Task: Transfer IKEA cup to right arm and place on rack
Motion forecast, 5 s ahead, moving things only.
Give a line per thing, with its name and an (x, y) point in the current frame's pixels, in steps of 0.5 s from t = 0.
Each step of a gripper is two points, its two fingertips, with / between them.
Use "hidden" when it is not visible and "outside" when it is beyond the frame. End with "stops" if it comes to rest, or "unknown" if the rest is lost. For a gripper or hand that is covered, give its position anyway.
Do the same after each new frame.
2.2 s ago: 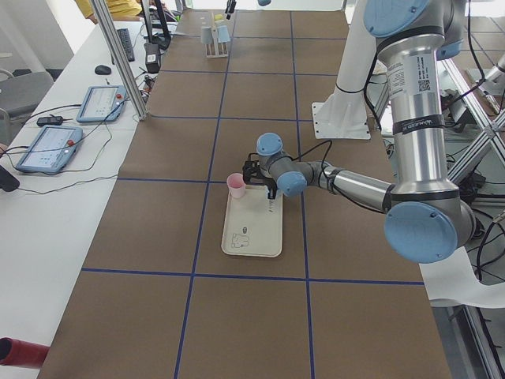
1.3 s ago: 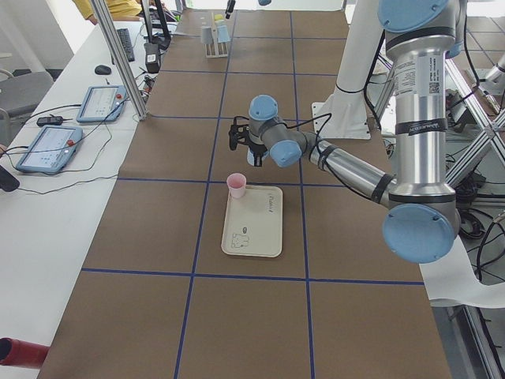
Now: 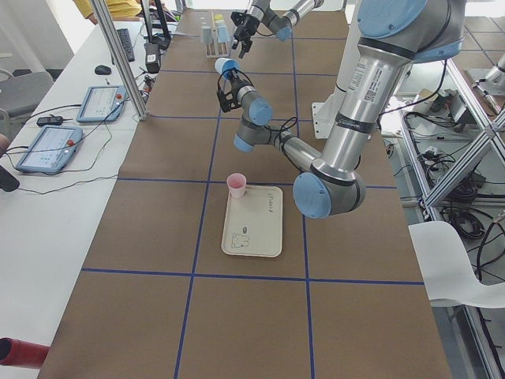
light blue cup: (226, 66) (234, 66) (241, 66) (246, 63) (251, 59) (253, 57) (253, 58) (254, 57) (249, 54) (240, 48) (224, 34)
robot's left gripper: (228, 76)/(228, 75) (241, 72)/(240, 72) (248, 70)/(248, 70) (256, 65)/(256, 64) (258, 61)/(257, 61) (258, 61)/(257, 60) (258, 61)/(257, 60) (260, 65)/(254, 57) (261, 70)/(253, 58) stops
robot's right gripper: (234, 51)/(240, 59) (246, 48)/(252, 61) (252, 46)/(257, 62) (250, 45)/(256, 62) (250, 45)/(256, 61) (250, 45)/(256, 62) (250, 48)/(255, 61) (250, 49)/(255, 61) (251, 43)/(255, 55) (240, 39)/(243, 49) (217, 28)/(220, 32)

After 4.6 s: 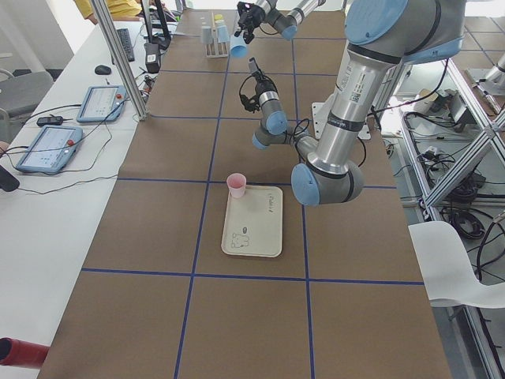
light blue cup: (238, 47) (221, 31) (204, 15) (189, 2) (194, 7) (198, 11) (201, 13) (203, 16) stops
robot's right gripper: (236, 38)/(239, 47) (213, 24)/(216, 27) (196, 4)/(199, 2) outside (194, 5)/(196, 0) (198, 9)/(201, 4) (200, 12)/(203, 8) (202, 15)/(204, 10) (204, 17)/(206, 12) stops

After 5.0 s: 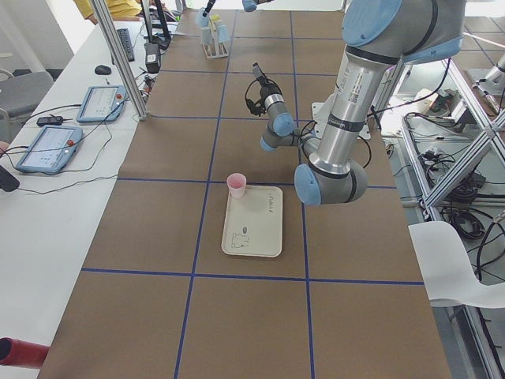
light blue cup: (203, 19) (203, 20) (204, 23) (204, 28) stops
robot's left gripper: (265, 76)/(256, 64) (265, 77)/(257, 65) (266, 76)/(257, 65) (265, 76)/(257, 64) (263, 84)/(257, 70) (243, 118)/(243, 99) (212, 151)/(216, 131) (195, 179)/(201, 161) (208, 187)/(214, 169) (229, 189)/(233, 169) (233, 194)/(237, 175)
robot's right gripper: (205, 18)/(207, 14) (206, 20)/(208, 15) (207, 22)/(209, 18) (207, 24)/(209, 18) (209, 22)/(211, 17) (217, 17)/(219, 14) (224, 14)/(225, 11) (228, 14)/(229, 12) (231, 14)/(231, 13) stops

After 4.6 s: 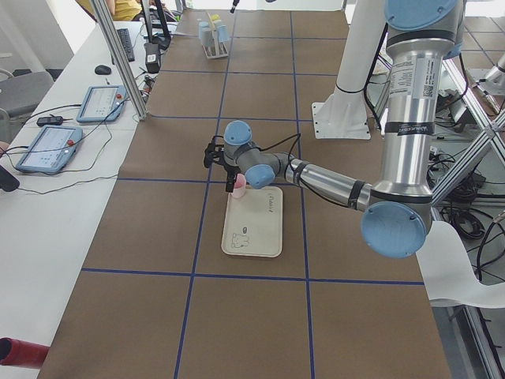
pink cup: (236, 186) (236, 186) (237, 184) (238, 183) (240, 157) (242, 111) (245, 66) (249, 45) (255, 37) (259, 32) (261, 29)
robot's left gripper: (231, 190)/(235, 170) (234, 195)/(238, 175) (238, 198)/(242, 181) (240, 192)/(240, 190) (234, 177)/(234, 176) (234, 126)/(234, 126) (247, 71)/(246, 70) (251, 54)/(251, 53) (256, 43)/(256, 43) (264, 39)/(264, 39) (265, 36)/(265, 36)
robot's right gripper: (232, 15)/(233, 13) (234, 15)/(234, 13) (234, 15)/(235, 13) (234, 15)/(235, 14) (234, 15)/(234, 13) (234, 22)/(235, 21) (229, 27)/(234, 31) (228, 22)/(236, 33) (239, 15)/(247, 31) (244, 11)/(252, 29) (245, 13)/(254, 30)

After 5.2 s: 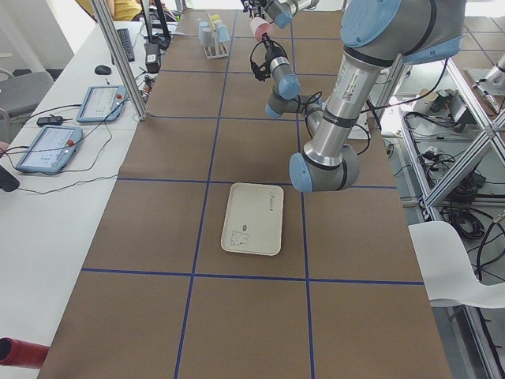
pink cup: (261, 28) (261, 27) (260, 26) (260, 26) (259, 25) (259, 25) (259, 24) (258, 23) (256, 21) (234, 19) (215, 17)
robot's left gripper: (265, 35)/(264, 35) (264, 34)/(264, 34) (264, 33)/(263, 33) (264, 33)/(263, 33) (263, 32)/(263, 32) (263, 32)/(263, 32) (264, 34)/(262, 31) (265, 37)/(261, 28) (264, 38)/(260, 29) (261, 45)/(256, 34) (247, 72)/(246, 59)
robot's right gripper: (246, 13)/(255, 31) (249, 14)/(258, 32) (250, 15)/(259, 32) (250, 15)/(259, 32) (250, 15)/(259, 32) (251, 18)/(258, 31) (252, 18)/(258, 31) (252, 18)/(258, 31) (251, 15)/(257, 27) (228, 11)/(232, 21) (213, 10)/(216, 15)

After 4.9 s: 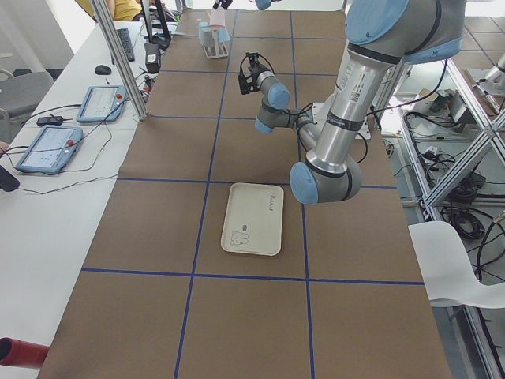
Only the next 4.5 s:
pink cup: (217, 17) (209, 14) (201, 10) (199, 11) (199, 12) (199, 14) (199, 15) (199, 17) (199, 19) (198, 23)
robot's left gripper: (252, 64)/(249, 51) (235, 98)/(236, 84) (220, 114)/(223, 102) (222, 122)/(227, 111) (223, 122)/(228, 111) (224, 122)/(228, 110) (224, 121)/(228, 109) (224, 120)/(229, 107) (224, 119)/(229, 107) (222, 124)/(229, 113)
robot's right gripper: (216, 11)/(219, 17) (207, 6)/(209, 6) (197, 4)/(198, 1) (196, 7)/(197, 3) (197, 9)/(198, 5) (196, 11)/(198, 7) (196, 13)/(198, 9) (197, 15)/(198, 10) (198, 16)/(199, 10) (202, 12)/(204, 6)

